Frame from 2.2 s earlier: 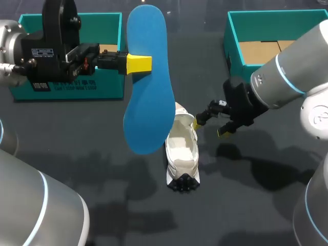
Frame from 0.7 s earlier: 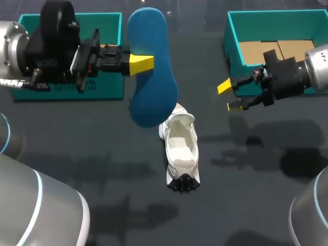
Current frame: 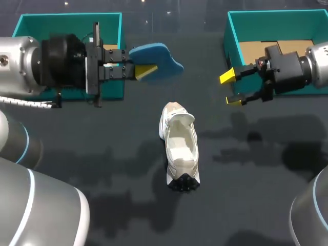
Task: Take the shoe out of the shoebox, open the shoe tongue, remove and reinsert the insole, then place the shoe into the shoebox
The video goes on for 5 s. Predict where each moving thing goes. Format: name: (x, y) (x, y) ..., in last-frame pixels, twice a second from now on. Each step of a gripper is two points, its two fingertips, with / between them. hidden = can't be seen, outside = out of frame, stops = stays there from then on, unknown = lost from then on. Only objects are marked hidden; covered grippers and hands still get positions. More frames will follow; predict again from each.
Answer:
black and blue insole: (156, 63) (160, 72) (164, 69) (168, 80) (173, 80) (178, 84) (184, 87) (185, 88) (185, 86) (185, 92) (182, 99)
robot's left gripper: (157, 63)/(157, 66) (158, 77)/(158, 79) (163, 80)/(164, 81) (167, 90)/(167, 91) (174, 91)/(174, 92) (179, 96)/(179, 97) (189, 98)/(188, 99) (190, 99)/(190, 100) (191, 102)/(191, 103) (173, 82)/(167, 99) (156, 70)/(146, 93)
robot's right gripper: (220, 82)/(226, 100) (220, 78)/(225, 97) (223, 71)/(222, 93) (219, 69)/(217, 92) (207, 74)/(204, 96) (200, 74)/(199, 95) (187, 78)/(188, 94) (186, 81)/(187, 88) (186, 85)/(186, 86) (186, 91)/(186, 93) (185, 94)/(185, 95)

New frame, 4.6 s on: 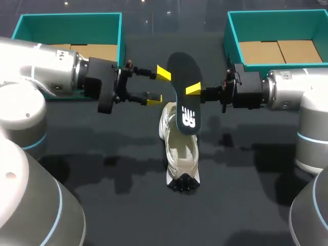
black and blue insole: (186, 93) (182, 100) (179, 104) (177, 106) stops
robot's left gripper: (169, 79)/(161, 98) (155, 69)/(145, 93) (158, 60)/(140, 81) (166, 48)/(141, 70) (179, 41)/(150, 59) (190, 45)/(157, 57) (200, 56)/(166, 60) (199, 58)/(165, 59) (188, 47)/(153, 56) (178, 49)/(146, 64) (167, 50)/(140, 72)
robot's right gripper: (186, 92)/(186, 94) (184, 95)/(184, 96) (177, 103)/(177, 104) stops

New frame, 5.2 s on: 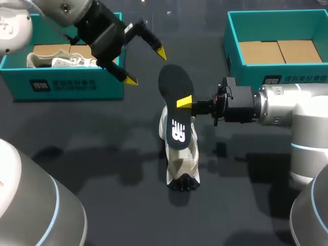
robot's left gripper: (163, 59)/(138, 81) (155, 68)/(137, 93) (148, 82)/(138, 106) (151, 87)/(150, 109) (163, 84)/(160, 106) (172, 87)/(167, 106) (175, 92)/(173, 102) (177, 93)/(176, 98) (178, 94)/(177, 98) (179, 95)/(178, 97) (180, 96)/(179, 97)

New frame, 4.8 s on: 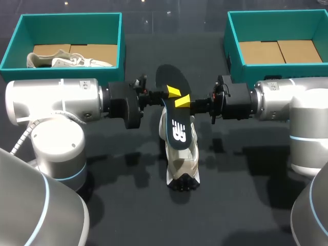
black and blue insole: (175, 107) (169, 114) (154, 135) (142, 150) (141, 160) (147, 160) (153, 158) (156, 162) (155, 159) stops
robot's left gripper: (180, 95)/(179, 97) (174, 100)/(174, 101) (160, 126)/(160, 128) (151, 141)/(150, 142) (148, 148)/(148, 149) (159, 160)/(159, 163) (168, 160)/(167, 162) (170, 165)/(170, 167) (169, 161)/(169, 163) (169, 163)/(169, 165) (169, 159)/(169, 162)
robot's right gripper: (175, 105)/(175, 107) (185, 103)/(185, 118) (192, 104)/(193, 121) (198, 111)/(199, 121) (205, 127)/(208, 127) (213, 148)/(215, 140) (217, 152)/(215, 139) (214, 166)/(211, 149) (209, 172)/(206, 150) (206, 172)/(203, 148) (207, 168)/(205, 144)

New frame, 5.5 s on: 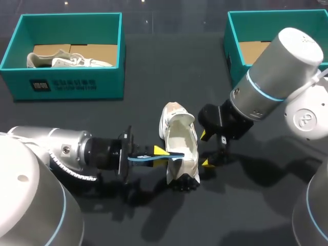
black and blue insole: (156, 156) (158, 157) (164, 155) (175, 151) (179, 149) (182, 149) (182, 147) (180, 145) (180, 147) (182, 147) (183, 144)
robot's left gripper: (169, 157)/(169, 159) (171, 157)/(171, 160) (177, 156)/(176, 158) (186, 153)/(185, 155) (186, 152)/(186, 155) (190, 153)/(190, 155) (189, 150)/(189, 152) (186, 150)/(186, 152) (186, 149)/(186, 151) (187, 149)/(187, 151) (187, 147)/(187, 149)

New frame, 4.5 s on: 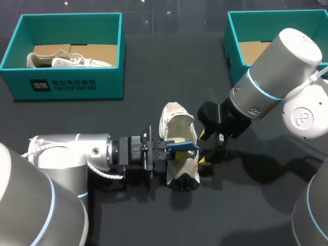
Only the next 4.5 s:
black and blue insole: (182, 147) (183, 144) (183, 143) (183, 144) (183, 146) (182, 144) (181, 141) (180, 137) stops
robot's left gripper: (187, 149)/(187, 151) (187, 147)/(187, 149) (186, 147)/(186, 148) (188, 144)/(188, 148) (190, 143)/(191, 150) (192, 146)/(192, 148) (188, 146)/(188, 148) (188, 144)/(188, 146) (190, 142)/(190, 150) (188, 147)/(188, 149)

